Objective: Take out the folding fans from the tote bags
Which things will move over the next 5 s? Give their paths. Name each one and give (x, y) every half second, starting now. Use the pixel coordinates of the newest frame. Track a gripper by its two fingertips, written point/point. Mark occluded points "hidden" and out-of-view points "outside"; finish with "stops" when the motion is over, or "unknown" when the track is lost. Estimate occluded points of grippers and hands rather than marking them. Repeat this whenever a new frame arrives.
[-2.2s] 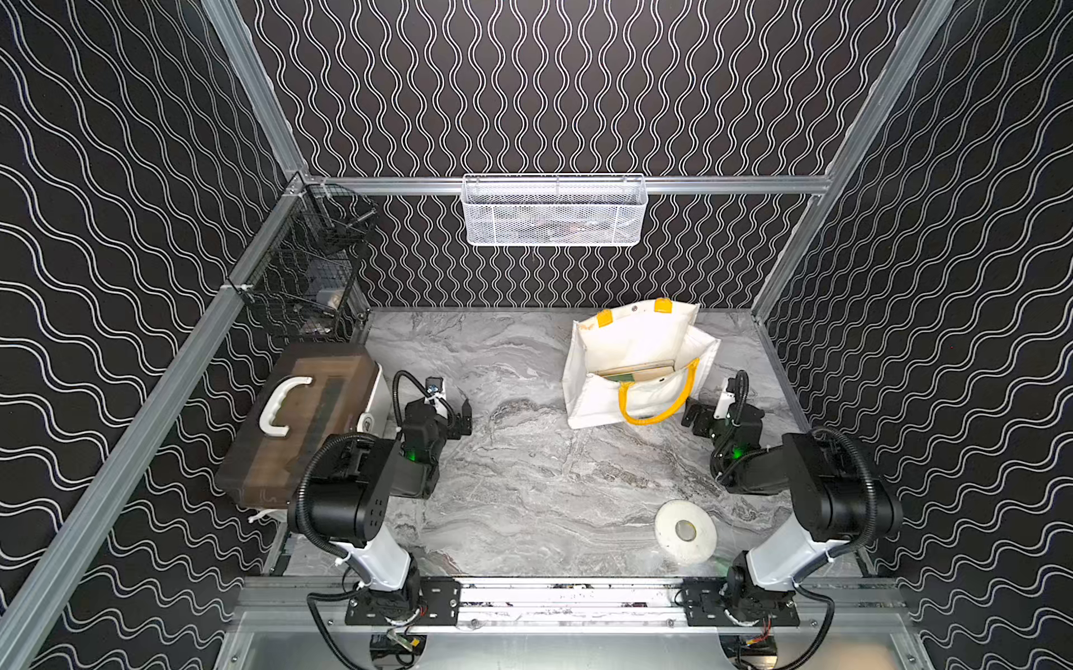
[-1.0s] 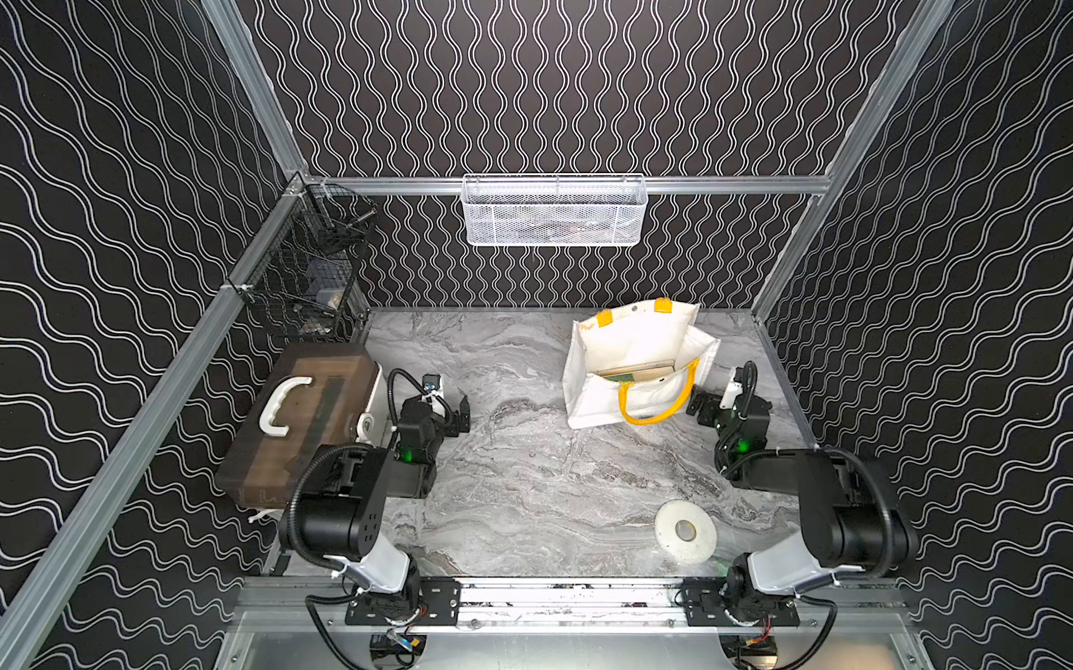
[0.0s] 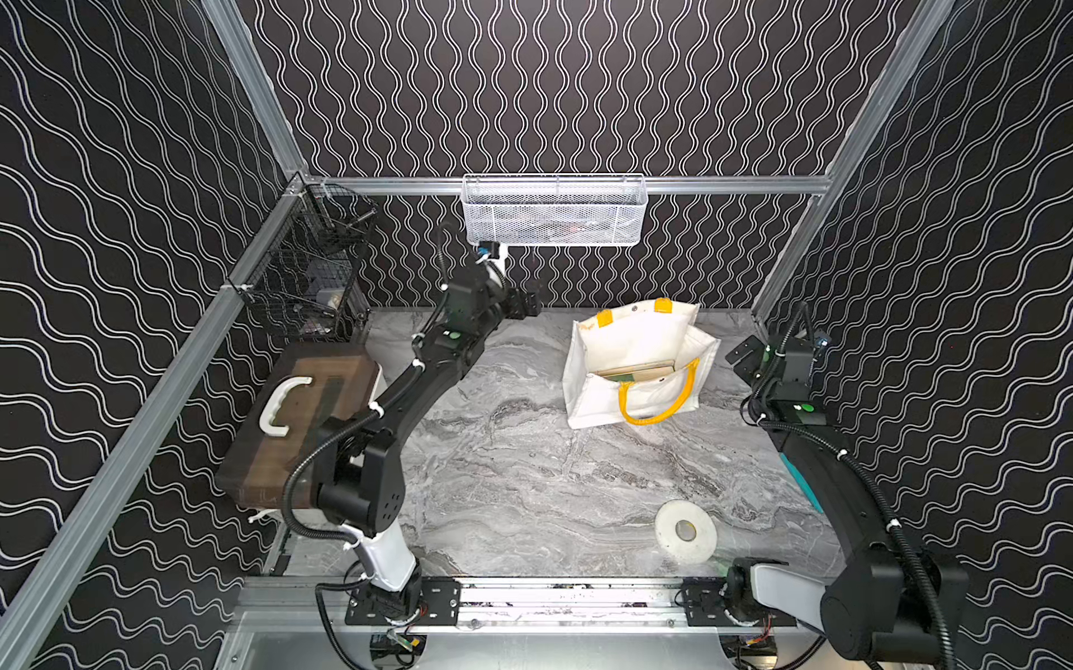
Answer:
white tote bag with yellow handles: (635, 363) (635, 363) (635, 363) (633, 363) (619, 360) (588, 350) (564, 343) (571, 364) (575, 383) (576, 397) (576, 409)
pink folding fan: hidden hidden hidden hidden hidden (581, 354) (538, 339) (552, 360) (563, 374) (569, 377) (573, 380)
green folding fan: (634, 374) (634, 374) (634, 374) (634, 374) hidden (579, 359) (538, 351) (550, 374) (561, 390) (567, 394) (573, 397)
tan bamboo folding fan: hidden hidden hidden hidden hidden (582, 363) (538, 346) (550, 367) (560, 381) (566, 384) (571, 387)
robot's left gripper: (504, 280)/(544, 282) (559, 288)/(594, 301) (581, 307)/(607, 322) (594, 315)/(617, 330) (591, 319)/(594, 321) (545, 297)/(548, 299) (511, 301)/(515, 303) (522, 347)/(525, 348) (527, 352)/(531, 354) (551, 360)/(554, 361) (535, 372)/(539, 374)
robot's right gripper: (745, 344)/(779, 375) (712, 329)/(750, 355) (703, 337)/(741, 360) (693, 346)/(729, 366) (690, 348)/(725, 367) (653, 353)/(687, 367) (629, 353)/(663, 364) (597, 373)/(625, 380) (586, 360)/(615, 364) (580, 397)/(600, 400) (581, 413)/(601, 417)

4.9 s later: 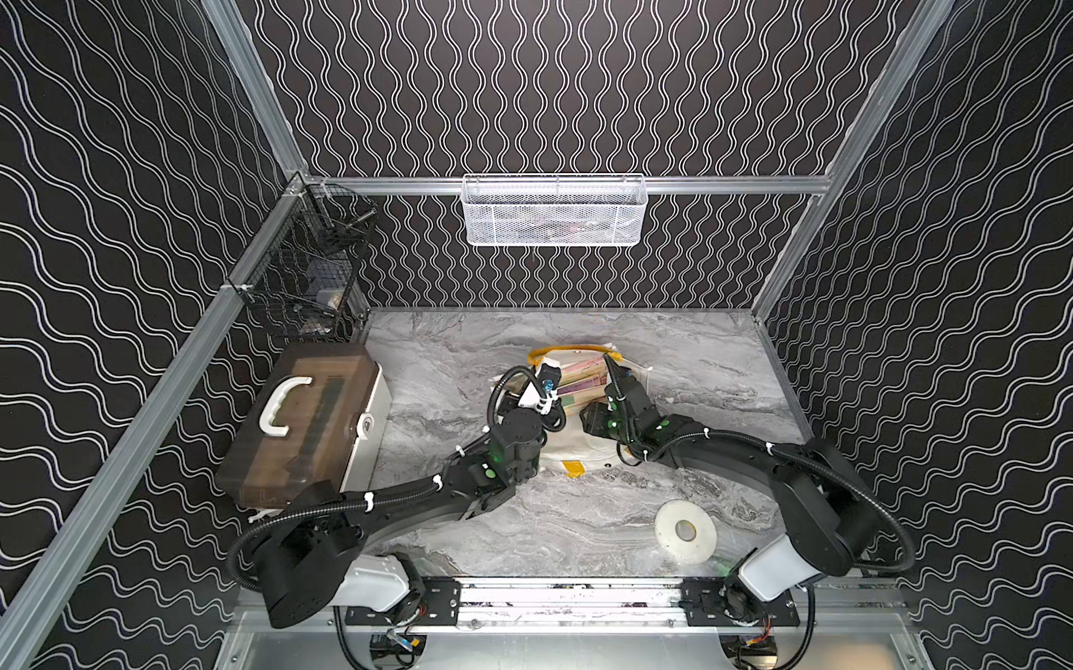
white tote bag with yellow handles: (577, 409) (572, 413) (583, 407) (586, 406) (588, 406) (590, 405) (589, 405) (584, 401) (575, 396) (548, 381) (532, 370)
pink folding fan: (573, 379) (570, 386) (580, 387) (581, 387) (581, 388) (582, 389) (581, 388) (579, 386) (582, 383) (594, 379) (630, 337)
green folding fan: (573, 397) hidden hidden hidden hidden hidden hidden hidden hidden (550, 382) (528, 375)
tan bamboo folding fan: (572, 387) (567, 388) hidden hidden hidden hidden hidden hidden hidden (542, 367) (521, 362)
robot's left gripper: (536, 368)/(540, 370) (543, 401)/(547, 402) (559, 400)/(563, 401) (554, 398)/(557, 399) (555, 400)/(558, 401) (556, 400)/(560, 401) (555, 401)/(559, 402) (554, 398)/(558, 399) (533, 377)/(537, 377) (499, 361)/(503, 361) (471, 354)/(474, 354)
robot's right gripper: (582, 414)/(601, 418) (584, 397)/(602, 403) (598, 390)/(610, 398) (593, 411)/(602, 420) (592, 399)/(598, 409) (594, 395)/(596, 399) (591, 393)/(594, 398) (589, 390)/(589, 392) (593, 381)/(594, 382) (606, 369)/(607, 369) (644, 317)/(646, 318)

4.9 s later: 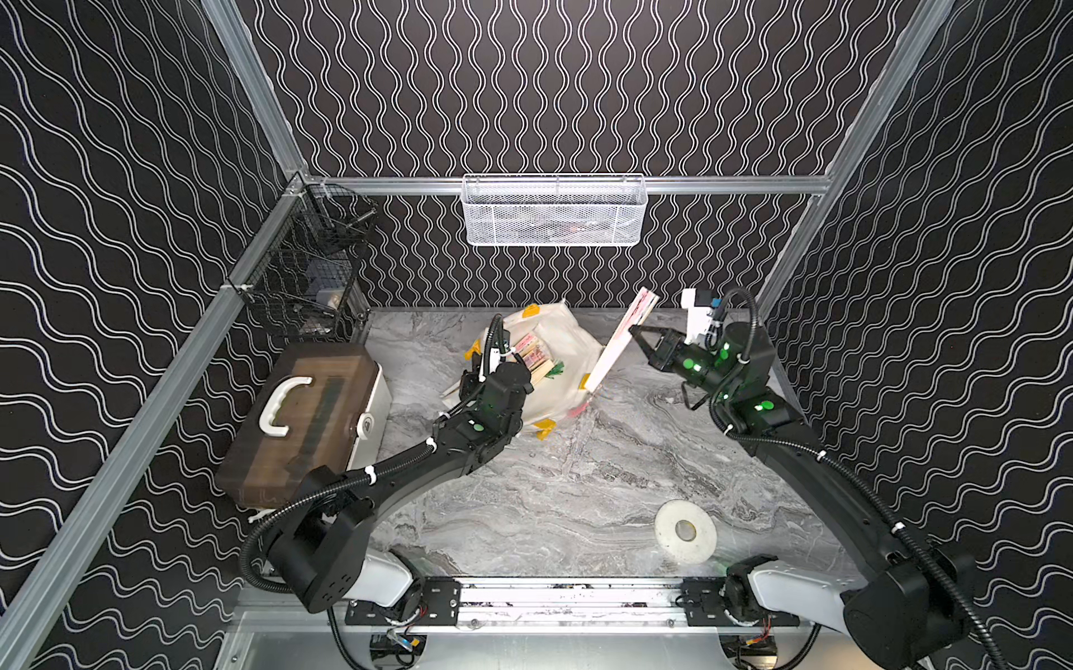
pink folding fan: (620, 340) (671, 327) (649, 365) (636, 376) (632, 384) stops
robot's left gripper: (475, 354)/(478, 354) (468, 354)/(472, 354) (472, 354)/(476, 354) (473, 354)/(476, 354) (474, 355)/(477, 355) (475, 356)/(478, 356) (480, 360)/(483, 360) (488, 362)/(491, 362) (511, 370)/(514, 371) (519, 384)/(523, 384) (527, 387)/(531, 388)
robot's right gripper: (632, 328)/(633, 329) (679, 314)/(681, 315) (658, 352)/(659, 353) (641, 364)/(642, 365) (638, 372)/(639, 373) (637, 366)/(642, 374) (655, 348)/(670, 357) (598, 348)/(614, 353) (570, 363)/(583, 367) (556, 362)/(569, 365) (549, 378)/(561, 381)

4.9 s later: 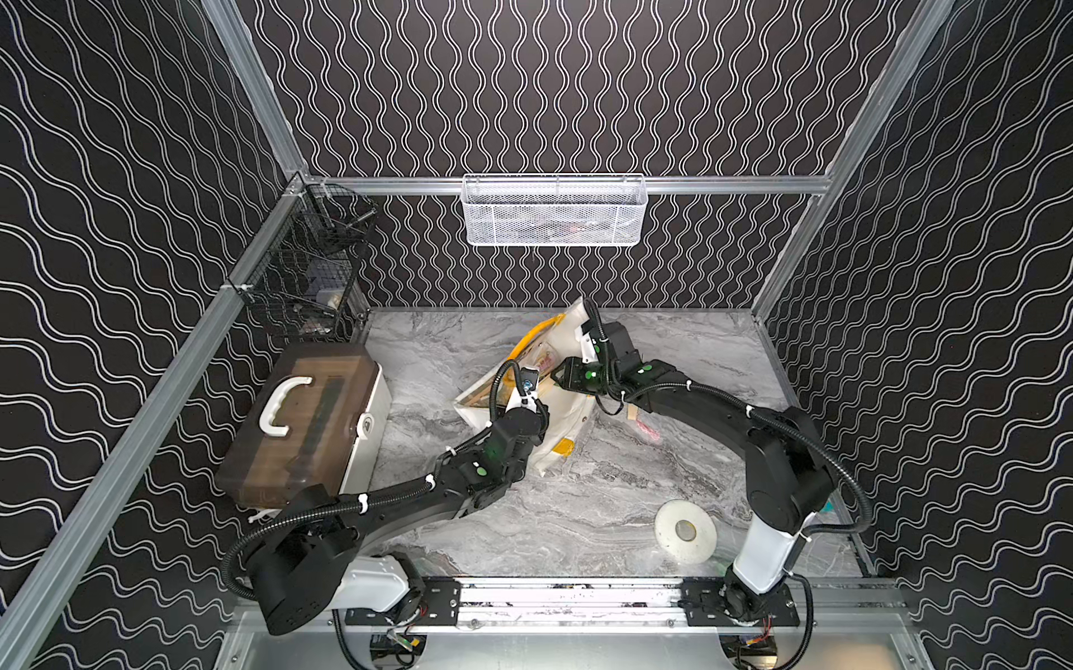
robot's left gripper: (527, 387)/(530, 387) (528, 388)/(531, 389) (538, 393)/(542, 393) (545, 392)/(548, 393) (545, 390)/(549, 391) (546, 389)/(550, 390) (547, 391)/(551, 392) (551, 394)/(554, 395) (544, 400)/(547, 401) stops
robot's right gripper: (551, 375)/(563, 378) (546, 386)/(559, 388) (555, 389)/(568, 392) (556, 388)/(570, 392) (546, 401)/(561, 406) (542, 392)/(562, 399) (544, 382)/(563, 393) (541, 376)/(558, 389) (538, 375)/(550, 386) (539, 377)/(546, 384) (543, 382)/(545, 384)

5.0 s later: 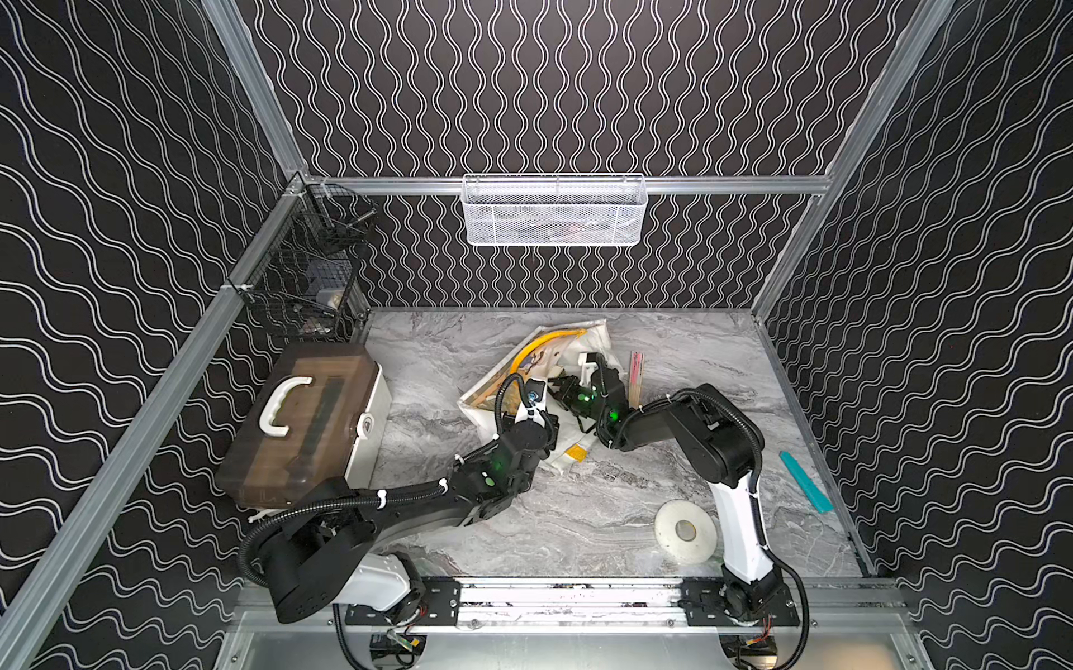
white tote bag with yellow handles: (543, 392) (540, 385) (536, 379) (539, 369) stops
green folding fan: (543, 399) (550, 386) (557, 374) (599, 359) (628, 352) (638, 345) (628, 351) (613, 377) (610, 390) stops
robot's left gripper: (540, 396)/(543, 397) (537, 392)/(541, 392) (515, 375)/(519, 375) (494, 373)/(497, 373) (494, 372)/(498, 372) (491, 374)/(494, 374) (492, 374)/(495, 374) (492, 373)/(495, 373) (494, 374)/(497, 374) (494, 376)/(498, 376) (501, 387)/(505, 387)
robot's right gripper: (543, 382)/(545, 384) (546, 376)/(547, 377) (563, 350)/(564, 351) (606, 333)/(606, 334) (632, 331)/(634, 332) (649, 315)/(651, 316) (630, 328)/(631, 329) (609, 355)/(610, 356) (609, 371)/(611, 372) (615, 360)/(625, 365) (613, 346)/(625, 350)

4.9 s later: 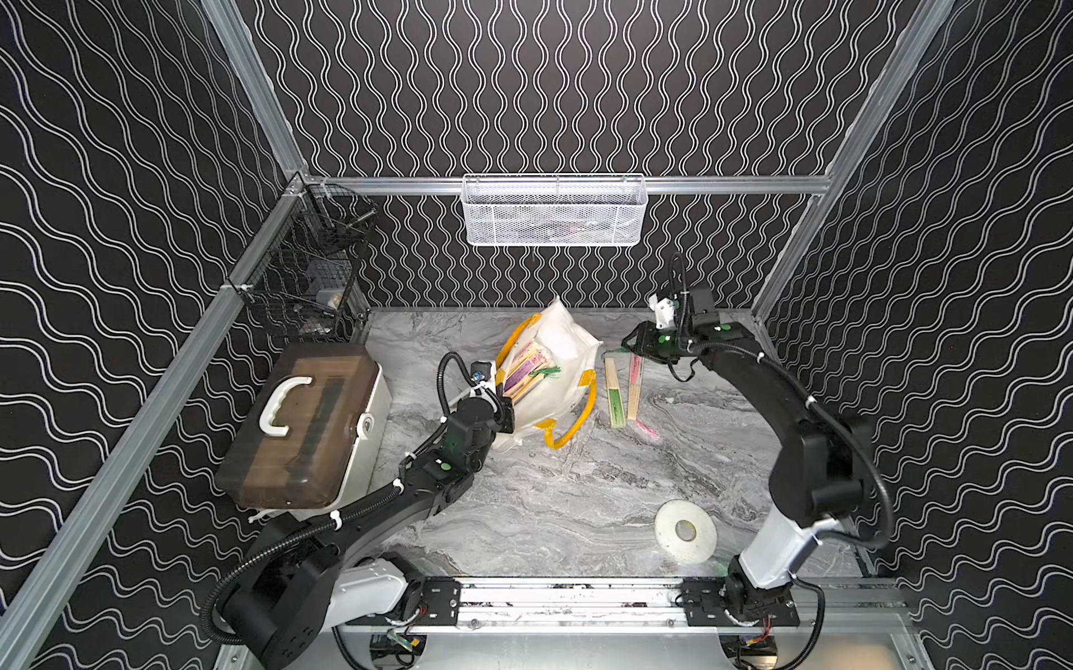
white tote bag with yellow handles: (545, 370) (544, 379) (544, 387) (544, 395) (548, 398) (547, 398) (547, 397) (546, 395) stops
tan bamboo folding fan: (523, 380) (526, 383) (528, 386) (530, 389) (530, 392) (530, 392) (530, 392) (530, 392) (532, 393) (540, 390) (554, 373)
robot's left gripper: (498, 386)/(502, 386) (523, 392)/(527, 393) (532, 397)/(535, 398) (535, 400)/(538, 401) (538, 406)/(541, 408) (540, 407)/(543, 409) (540, 408)/(544, 409) (540, 410)/(543, 411) (534, 406)/(538, 407) (527, 404)/(530, 405) (524, 401)/(528, 402)
robot's right gripper: (622, 344)/(634, 348) (572, 366)/(584, 368) (575, 382)/(587, 385) (563, 392)/(574, 395) (555, 411)/(567, 414) (535, 393)/(545, 399) (538, 395)/(546, 400) (535, 390)/(540, 394) (541, 390)/(542, 390) (550, 375)/(550, 376) (563, 356)/(564, 356)

